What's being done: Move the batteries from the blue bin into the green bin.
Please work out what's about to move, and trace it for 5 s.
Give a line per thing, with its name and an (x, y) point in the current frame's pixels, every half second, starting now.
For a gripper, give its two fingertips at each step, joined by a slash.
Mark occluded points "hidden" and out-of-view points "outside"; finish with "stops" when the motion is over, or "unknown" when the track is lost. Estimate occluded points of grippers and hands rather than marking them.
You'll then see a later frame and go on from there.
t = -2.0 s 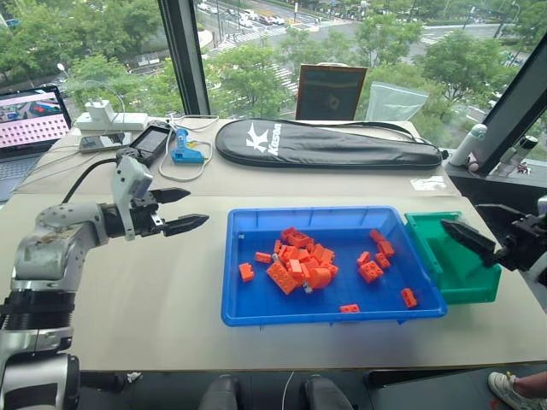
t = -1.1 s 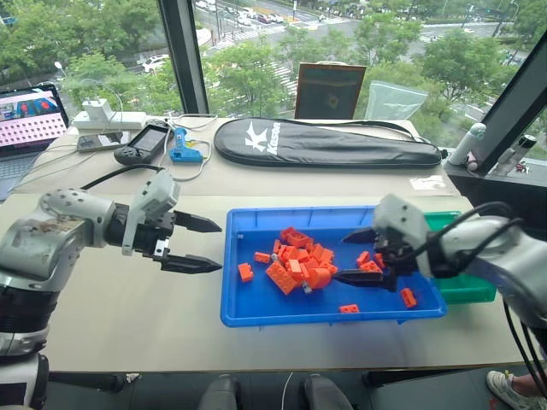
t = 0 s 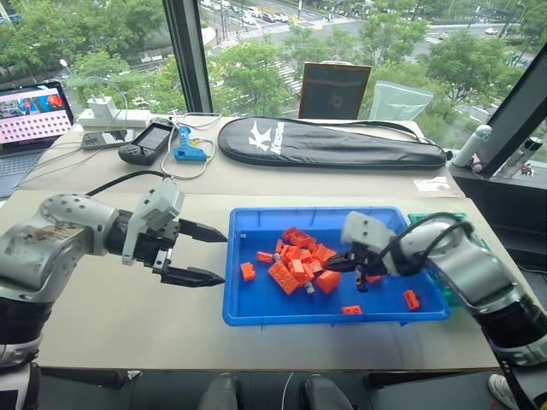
gray battery: (307, 284) (305, 284) (305, 284) (307, 284) (307, 284) (307, 284) (307, 284) hidden (335, 300) (344, 302) (344, 302)
rounded orange brick: (328, 280) (324, 279) (326, 278) (334, 280) (382, 252) hidden hidden hidden hidden (379, 249) hidden
long orange brick: (284, 277) (281, 277) (282, 277) (284, 277) (283, 278) (283, 278) (283, 278) (281, 277) (271, 278) stops
square orange brick: (372, 272) (369, 271) hidden hidden (395, 269) (395, 269) (395, 269) hidden hidden (395, 269) (395, 269)
left gripper: (228, 240)/(226, 281) (231, 242)/(229, 283) (225, 252)/(221, 294) (227, 252)/(223, 294) (229, 247)/(225, 290) (231, 244)/(228, 286) (233, 242)/(230, 285) (233, 241)/(231, 283) (232, 243)/(230, 285) stops
right gripper: (325, 261)/(322, 266) (341, 252)/(338, 264) (326, 262)/(320, 290) (327, 266)/(323, 282) (372, 244)/(368, 254) (340, 246)/(334, 267) (305, 250)/(299, 284) (295, 261)/(287, 294) (291, 266)/(287, 284) (358, 229)/(352, 247) (346, 251)/(350, 281)

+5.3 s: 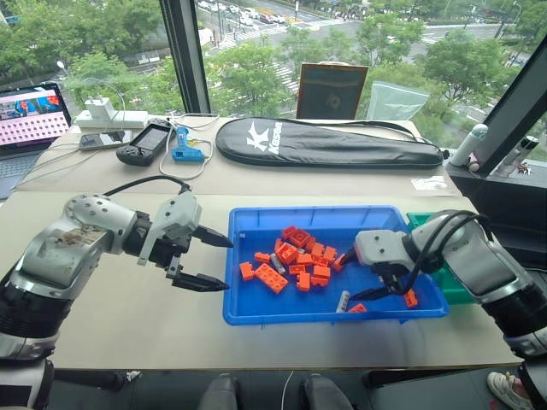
gray battery: (344, 302) (341, 302) (342, 295) (400, 253) (454, 228) (446, 242) (445, 256) (452, 263) stops
rounded orange brick: hidden (379, 248) (379, 248) (379, 248) (378, 247) (368, 245) (361, 249) (362, 254) (362, 254) hidden hidden
square orange brick: (395, 269) hidden hidden (395, 269) (394, 267) (382, 265) (378, 267) (382, 269) (382, 269) hidden hidden
blue plastic bin: (332, 266) (332, 266) (332, 266) (332, 266) (330, 265) (320, 263) stops
left gripper: (233, 246)/(230, 288) (230, 245)/(228, 287) (230, 245)/(228, 286) (243, 236)/(243, 276) (255, 225)/(256, 265) (252, 228)/(253, 269) (238, 232)/(240, 272) (220, 231)/(223, 270) (208, 233)/(213, 271) stops
right gripper: (340, 262)/(349, 299) (336, 280)/(344, 304) (337, 286)/(341, 301) (400, 250)/(399, 257) (458, 225)/(455, 233) (433, 214)/(425, 237) (368, 200)/(355, 235) (310, 217)/(300, 252) (278, 243)/(271, 277) (269, 256)/(263, 290) (266, 260)/(261, 288)

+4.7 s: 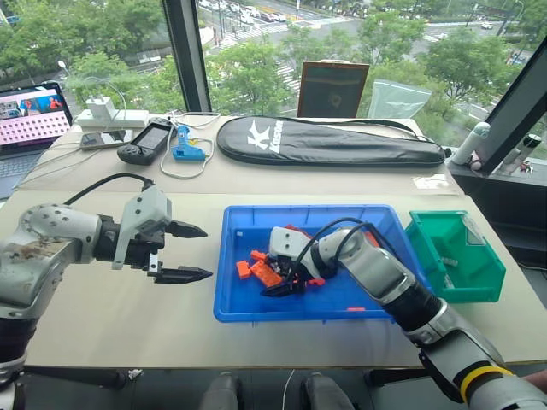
gray battery: (273, 263) (274, 261) (276, 261) (276, 261) (276, 261) (276, 261) (276, 261) (273, 264) (271, 263) (410, 201) (462, 239)
long orange brick: (266, 274) (268, 274) (279, 282) (317, 274) (361, 244) (365, 246) hidden hidden hidden (364, 245) (358, 243)
left gripper: (208, 235)/(213, 273) (209, 235)/(214, 273) (213, 234)/(217, 273) (216, 232)/(220, 271) (217, 232)/(221, 271) (215, 231)/(220, 270) (216, 231)/(220, 269) (216, 231)/(220, 269) (217, 231)/(220, 269) (244, 209)/(250, 247) (261, 185)/(267, 223)
right gripper: (267, 259)/(260, 294) (266, 261)/(262, 284) (273, 270)/(268, 283) (310, 261)/(305, 274) (357, 231)/(352, 243) (282, 226)/(276, 253) (273, 249)/(267, 275) (279, 261)/(273, 277) (276, 261)/(272, 269) (416, 201)/(411, 209) (468, 234)/(460, 244)

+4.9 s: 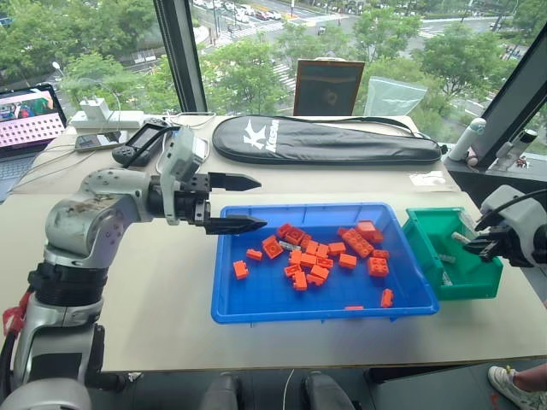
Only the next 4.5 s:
gray battery: (446, 258) (450, 267) hidden hidden hidden (455, 272) (457, 273) (458, 273) (452, 269) (452, 273)
gray battery: (462, 239) hidden hidden hidden hidden (440, 238) (442, 239) (443, 240) (437, 236) (438, 236)
gray battery: (290, 247) (291, 247) (294, 247) (294, 247) (294, 247) (300, 242) (336, 219) (372, 196) (446, 228) (450, 246)
left gripper: (262, 184)/(268, 223) (258, 189)/(265, 226) (241, 202)/(248, 238) (228, 212)/(235, 249) (225, 216)/(231, 253) (227, 215)/(233, 253) (245, 201)/(251, 238) (263, 187)/(269, 224) (284, 178)/(290, 213) (273, 162)/(286, 195)
right gripper: (468, 239)/(462, 247) (469, 214)/(450, 232) (371, 210)/(351, 234) (307, 224)/(287, 250) (299, 231)/(283, 255) (301, 233)/(290, 253) (339, 214)/(330, 227) (376, 195)/(370, 202) (450, 226)/(443, 234) (470, 204)/(444, 220)

